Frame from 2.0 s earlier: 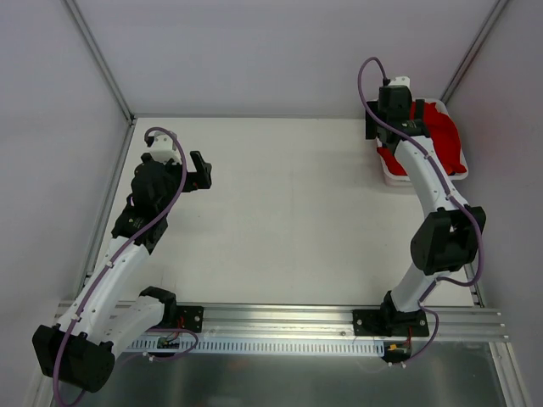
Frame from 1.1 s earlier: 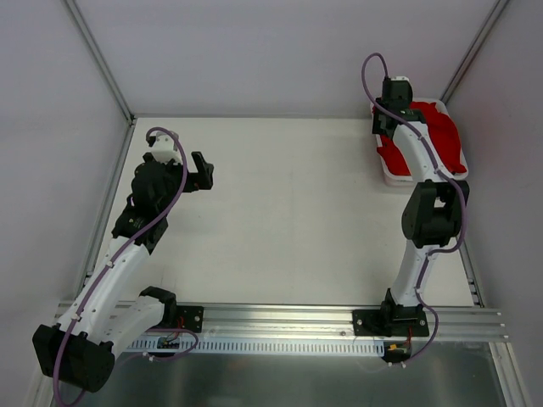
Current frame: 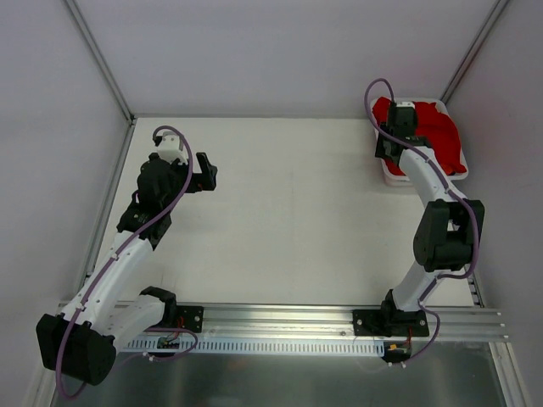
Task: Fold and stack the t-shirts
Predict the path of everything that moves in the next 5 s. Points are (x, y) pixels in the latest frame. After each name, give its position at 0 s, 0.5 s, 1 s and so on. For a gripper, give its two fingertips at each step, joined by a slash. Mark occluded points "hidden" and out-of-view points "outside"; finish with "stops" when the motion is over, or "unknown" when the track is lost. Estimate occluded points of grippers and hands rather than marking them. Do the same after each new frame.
red t-shirt: (420, 138) (420, 138) (420, 138) (418, 138) (406, 137) (382, 153) (391, 181) (351, 185) (275, 180) (223, 190) (240, 219)
robot's right gripper: (383, 152)/(394, 153) (383, 165)/(391, 166) (387, 165)/(387, 165) (386, 145)/(386, 145) (403, 89)/(403, 89) (436, 68)/(436, 68) (470, 33)/(470, 33) (415, 37)/(415, 37) (253, 102)/(253, 102) (244, 107)/(244, 107) (288, 173)/(288, 173)

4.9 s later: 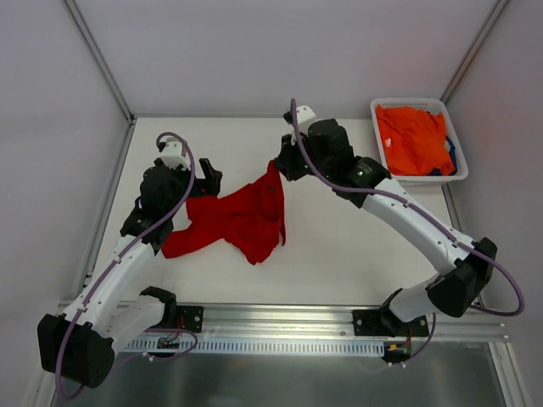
red t-shirt: (238, 219) (246, 219) (248, 218) (250, 217) (250, 216) (252, 216) (253, 215) (254, 198) (251, 174) (247, 166) (249, 163)
robot's left gripper: (192, 171)/(221, 172) (188, 177)/(217, 174) (173, 210)/(201, 203) (177, 197)/(204, 190) (176, 200)/(198, 190) (188, 203)/(207, 194) (198, 199)/(199, 199) (196, 179)/(196, 179) (160, 106)/(161, 106) (111, 96)/(111, 96) (106, 99)/(107, 99)
robot's right gripper: (275, 162)/(276, 162) (306, 173)/(306, 173) (316, 175)/(316, 175) (320, 175)/(320, 175) (324, 174)/(324, 174) (325, 173)/(325, 173) (326, 173)/(326, 173) (327, 173)/(327, 173) (342, 140)/(342, 140) (398, 125)/(398, 125) (409, 128)/(409, 128)

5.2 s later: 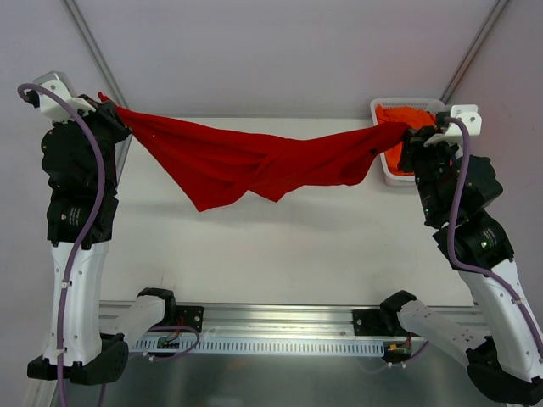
red t-shirt: (250, 158) (247, 169) (250, 164) (261, 187) (259, 197) stops
robot's left gripper: (108, 100)/(109, 100) (110, 100)/(110, 100) (113, 103)/(114, 103) (144, 121)/(145, 121) (172, 148)/(173, 148) (168, 163)/(193, 154) (181, 190)/(204, 181) (183, 229)/(201, 218) (192, 244)/(207, 234) (196, 235)/(207, 229) (201, 231)/(202, 231)
robot's right gripper: (409, 128)/(409, 128) (402, 127)/(402, 127) (399, 127)/(399, 127) (382, 136)/(382, 136) (352, 159)/(352, 159) (346, 159)/(347, 159) stops

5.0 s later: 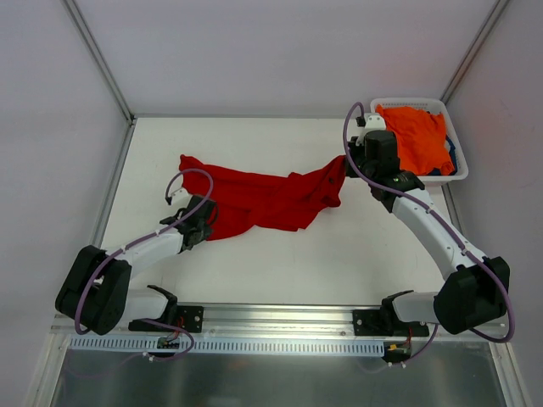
red t-shirt: (260, 199) (280, 185) (270, 181) (264, 196) (274, 233) (269, 229) (264, 225) stops
robot's left gripper: (201, 232)/(202, 231) (189, 153)/(190, 153) (117, 128)/(117, 128) (54, 154)/(54, 153) (138, 149)/(139, 148) (176, 156)/(177, 155) (167, 148)/(193, 137) (174, 169)/(202, 157) (183, 196)/(211, 185) (190, 205)/(217, 195) (192, 208)/(219, 198)
robot's right gripper: (346, 160)/(346, 160) (357, 149)/(357, 149) (411, 119)/(411, 119) (469, 142)/(469, 142) (396, 159)/(396, 159) (340, 162)/(341, 162) (331, 155)/(352, 154) (338, 171)/(358, 170) (334, 186)/(349, 185) (293, 155)/(302, 153) (282, 172)/(292, 169)

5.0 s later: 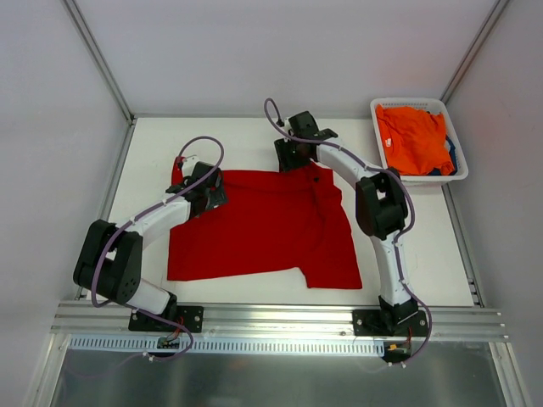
red t-shirt: (264, 225) (264, 225) (264, 225) (264, 223) (266, 216) (270, 206) stops
robot's right gripper: (282, 171)/(292, 168) (285, 170)/(295, 166) (283, 168)/(293, 162) (292, 167)/(292, 167) (297, 151)/(297, 151) (312, 141)/(319, 137) (321, 148)/(324, 146) (323, 142)/(326, 141) (319, 158)/(321, 157) (319, 158)/(323, 156) (325, 157)/(328, 155)

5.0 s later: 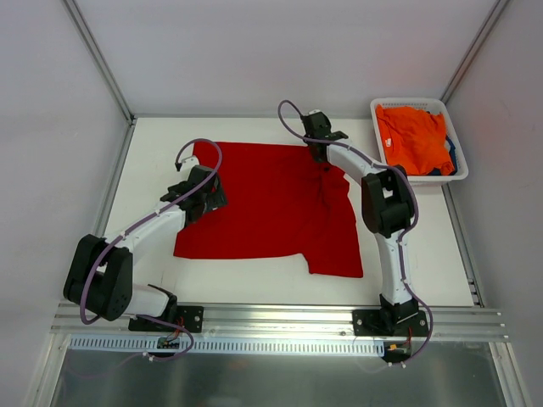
robot's right gripper: (325, 156)/(328, 155) (323, 158)/(327, 156) (320, 159)/(324, 158) (320, 167)/(323, 166) (321, 156)/(325, 155) (322, 160)/(326, 159) (324, 165)/(324, 165) (334, 164)/(334, 164) (353, 160)/(353, 160) (367, 182)/(367, 182) (368, 184)/(378, 185)

